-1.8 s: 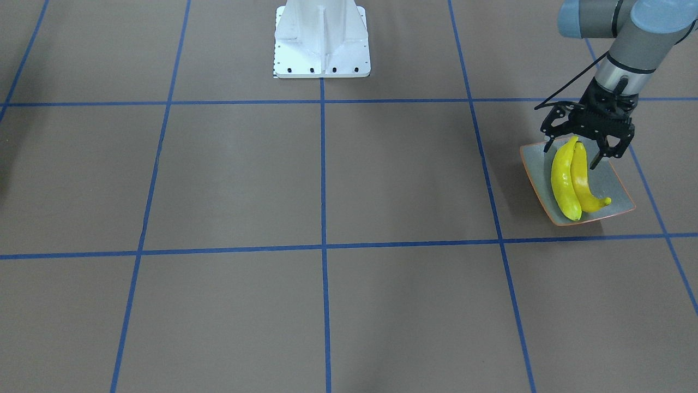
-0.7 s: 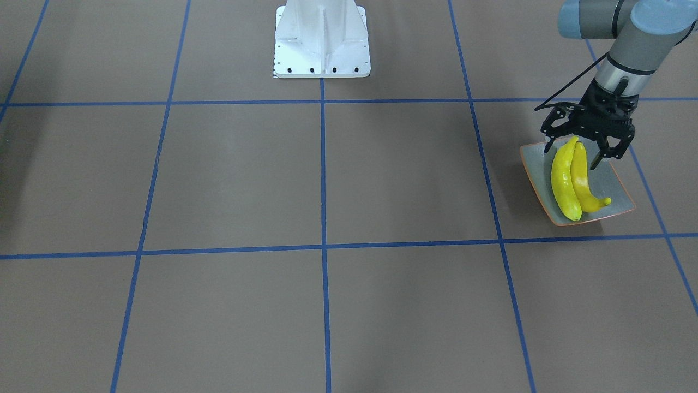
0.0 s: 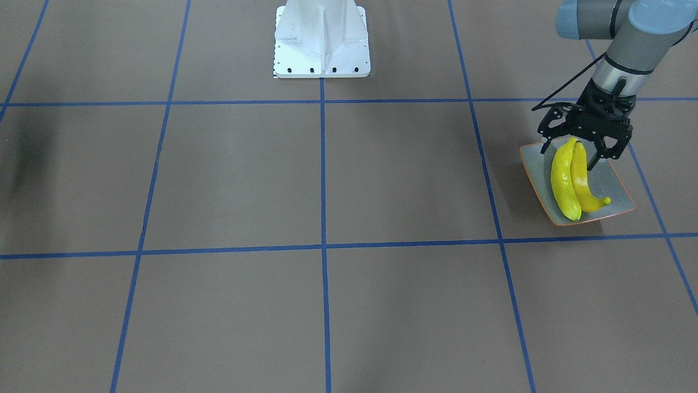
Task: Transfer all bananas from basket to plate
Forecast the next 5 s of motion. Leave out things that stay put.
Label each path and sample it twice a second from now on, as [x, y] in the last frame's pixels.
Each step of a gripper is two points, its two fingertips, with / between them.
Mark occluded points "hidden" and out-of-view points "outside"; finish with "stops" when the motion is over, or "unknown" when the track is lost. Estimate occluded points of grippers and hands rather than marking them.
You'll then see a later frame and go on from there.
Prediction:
yellow banana: hidden hidden [232, 193] [251, 180] [286, 156] [319, 132] [321, 120] [324, 108] [336, 112] [372, 121] [408, 131]
robot's left gripper: [584, 169]/[542, 153] [566, 174]/[523, 158] [497, 168]/[454, 150] [418, 135]/[380, 106] [376, 111]/[340, 76] [366, 105]/[331, 70] [366, 105]/[331, 70] [356, 101]/[331, 75] [342, 91]/[326, 74] [357, 100]/[342, 85] [408, 115]/[394, 104]
robot's right gripper: outside [80, 251]/[54, 257] [198, 214]/[177, 214] [266, 194]/[247, 189] [311, 165]/[292, 158] [332, 143]/[312, 137] [337, 127]/[317, 122] [339, 115]/[319, 111] [341, 107]/[312, 103] [309, 104]/[264, 103] [215, 159]/[168, 153]

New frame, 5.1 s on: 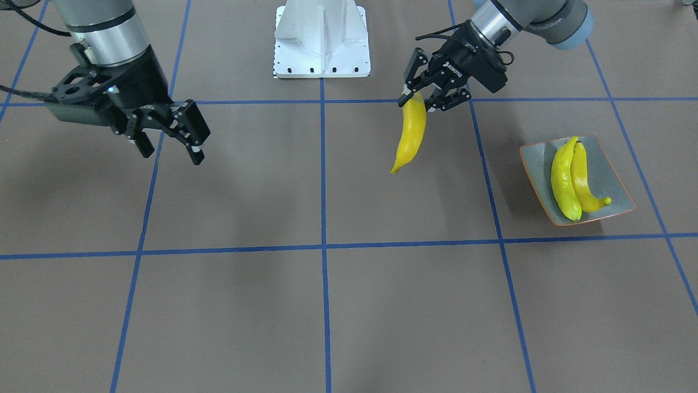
yellow banana: [412, 132] [479, 143] [533, 155] [566, 167] [581, 176] [576, 180] [573, 179] stops
robot's left gripper: [415, 117]/[400, 106] [482, 132]/[467, 124] [540, 135]/[523, 130] [574, 146]/[557, 143] [581, 159]/[563, 157] [586, 160]/[558, 157] [591, 158]/[551, 151] [584, 144]/[545, 130] stops
robot's right gripper: [204, 163]/[156, 157] [104, 188]/[47, 184] [10, 192]/outside outside outside outside outside outside outside outside outside

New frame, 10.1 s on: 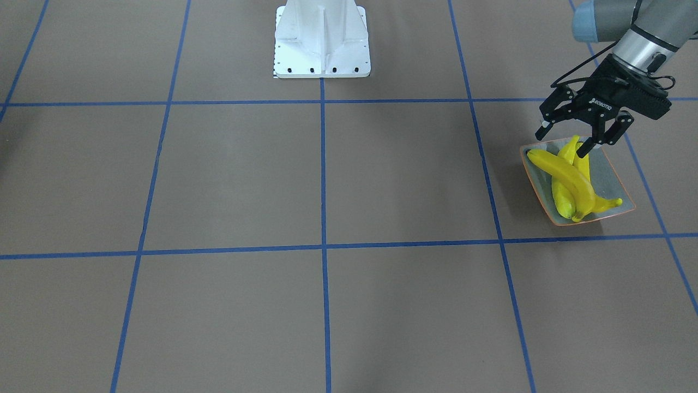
dark-tipped yellow banana: hidden hidden [0, 235] [77, 199] [171, 154] [259, 113] [281, 102] [300, 93] [305, 85] [310, 78] [315, 81]
robot's left gripper: [577, 155]/[539, 139] [574, 156]/[536, 139] [551, 158]/[514, 140] [475, 149]/[441, 126] [410, 128]/[376, 103] [367, 118]/[332, 90] [349, 117]/[312, 87] [339, 110]/[303, 80] [334, 105]/[299, 74] [316, 95]/[298, 78] [317, 96]/[300, 81]
robot's right gripper: outside outside outside outside [106, 193]/[99, 188] [219, 155]/[206, 153] [261, 141]/[247, 140] [279, 128]/[263, 129] [290, 118]/[274, 120] [300, 112]/[284, 115] [303, 107]/[270, 115]

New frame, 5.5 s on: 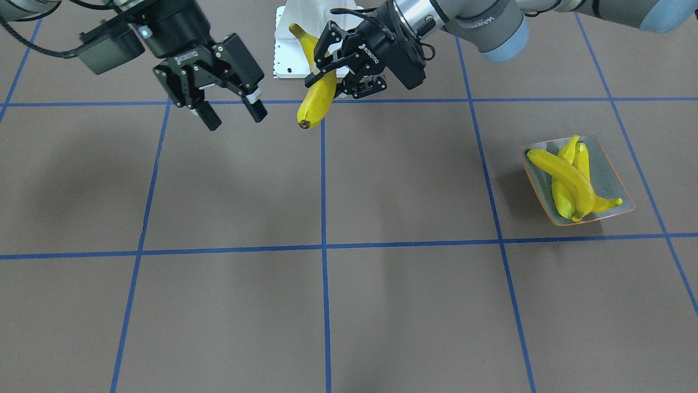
dark-tipped yellow banana: [320, 84] [355, 98] [477, 136] [536, 158] [577, 177] [615, 194] [610, 189] [606, 184] [602, 179] [599, 172] [596, 166]
robot's left gripper: [327, 101]/[311, 87] [392, 126]/[376, 115] [495, 154]/[479, 144] [564, 175]/[546, 165] [614, 195]/[595, 187] [632, 204]/[612, 196] [626, 201]/[606, 193] [614, 194]/[596, 186] [612, 193]/[589, 181] [617, 194]/[586, 177] [614, 192]/[582, 175]
robot's right gripper: [263, 121]/[220, 131] [140, 187]/[91, 187] [17, 214]/outside outside stops

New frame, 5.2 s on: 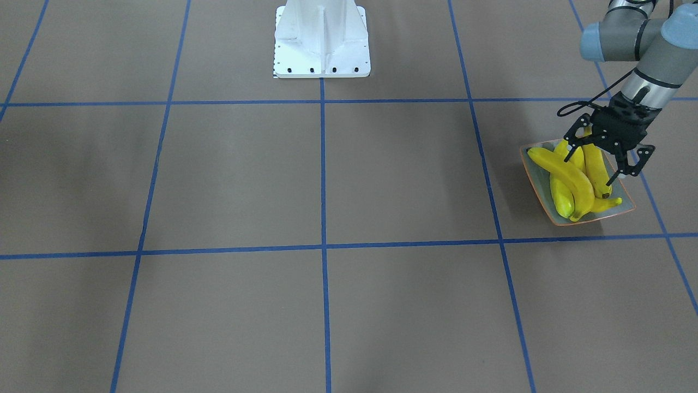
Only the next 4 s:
robot's left gripper: [607, 184]/[569, 163] [646, 162]/[605, 146] outside/[695, 131] outside outside outside stops

